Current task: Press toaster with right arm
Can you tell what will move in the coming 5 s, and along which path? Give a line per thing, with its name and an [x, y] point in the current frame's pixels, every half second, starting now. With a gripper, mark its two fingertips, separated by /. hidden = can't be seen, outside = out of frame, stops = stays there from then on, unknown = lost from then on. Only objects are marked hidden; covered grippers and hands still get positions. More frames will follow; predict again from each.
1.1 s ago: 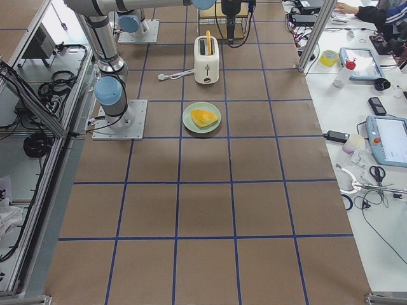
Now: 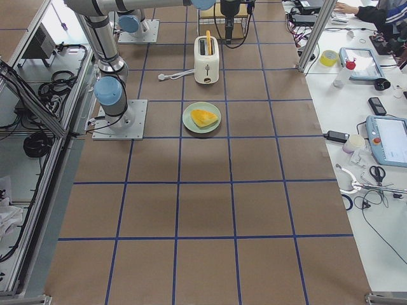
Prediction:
black robot gripper: [228, 44]/[230, 44] [223, 45]/[225, 45] [219, 45]/[221, 45] [214, 49]/[216, 49] [208, 56]/[210, 56] [207, 60]/[209, 60] [207, 64]/[209, 64] [207, 67]/[209, 67] stops

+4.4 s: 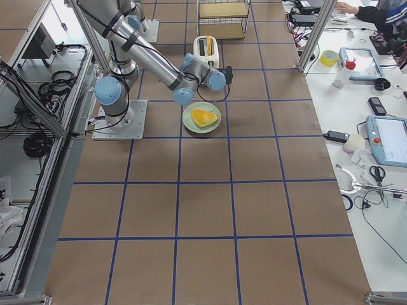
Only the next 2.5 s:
black robot gripper: [207, 72]/[209, 72] [207, 69]/[209, 69] [207, 66]/[209, 66] [213, 65]/[215, 65] [220, 63]/[222, 63] [224, 53]/[226, 53]

